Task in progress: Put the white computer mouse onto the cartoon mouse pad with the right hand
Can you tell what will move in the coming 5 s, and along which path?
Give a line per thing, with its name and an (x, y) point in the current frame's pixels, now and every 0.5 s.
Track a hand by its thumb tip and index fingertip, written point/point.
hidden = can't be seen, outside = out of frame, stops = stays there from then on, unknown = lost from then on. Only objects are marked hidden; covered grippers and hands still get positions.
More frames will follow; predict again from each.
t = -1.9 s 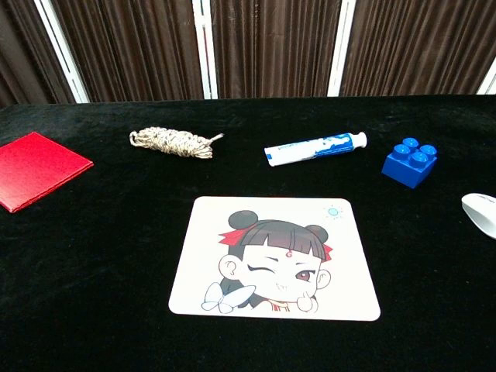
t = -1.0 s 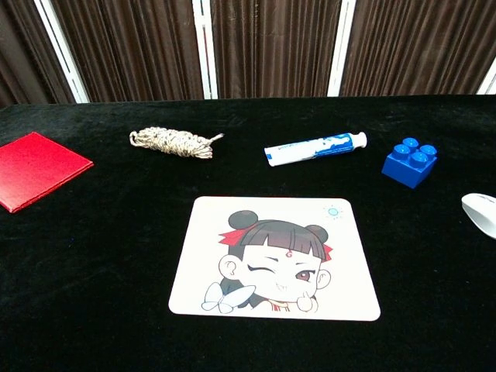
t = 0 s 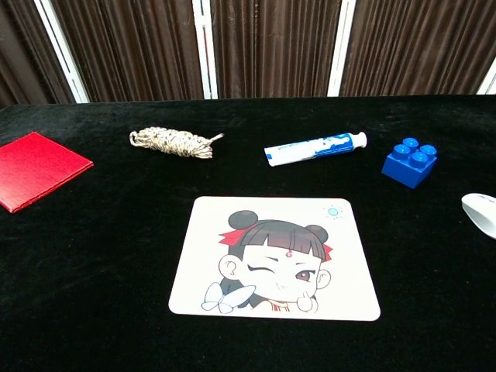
white computer mouse: (487, 216) (487, 216) (487, 216) (464, 218) (459, 218) (457, 215) (456, 215) (448, 210) stops
right robot hand: outside outside outside (486, 225)/(474, 149) (475, 228)/(458, 149) (483, 223)/(474, 148) (488, 230)/(481, 153) (460, 228)/(444, 153) (447, 224)/(433, 160) (443, 228)/(428, 179) (434, 233)/(420, 188)

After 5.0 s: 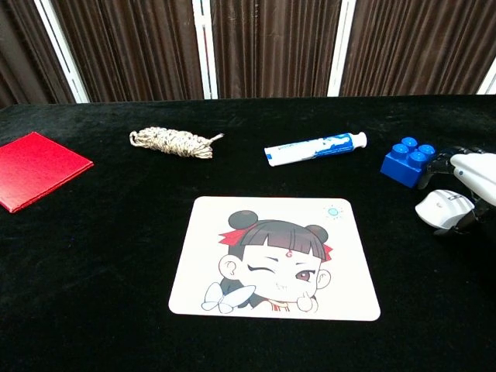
white computer mouse: (445, 209) (445, 209) (445, 207) (447, 195) (427, 170) (343, 174) (300, 211) (292, 235) (300, 239) (302, 238) (314, 232)
right robot hand: (434, 233)/(420, 188) (432, 232)/(424, 198) (429, 230)/(422, 198) (427, 218)/(423, 183) (407, 201)/(401, 160) (333, 209)/(314, 171) (298, 242)/(274, 212) (292, 266)/(265, 242) (295, 275)/(275, 250) (309, 270)/(272, 249) (384, 245)/(335, 210)

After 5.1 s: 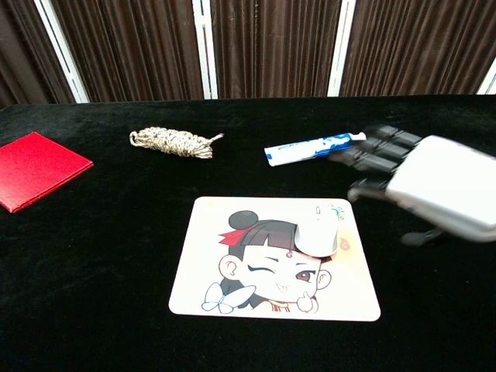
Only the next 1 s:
right robot hand: (402, 239)/(351, 200) (474, 212)/(429, 144) outside

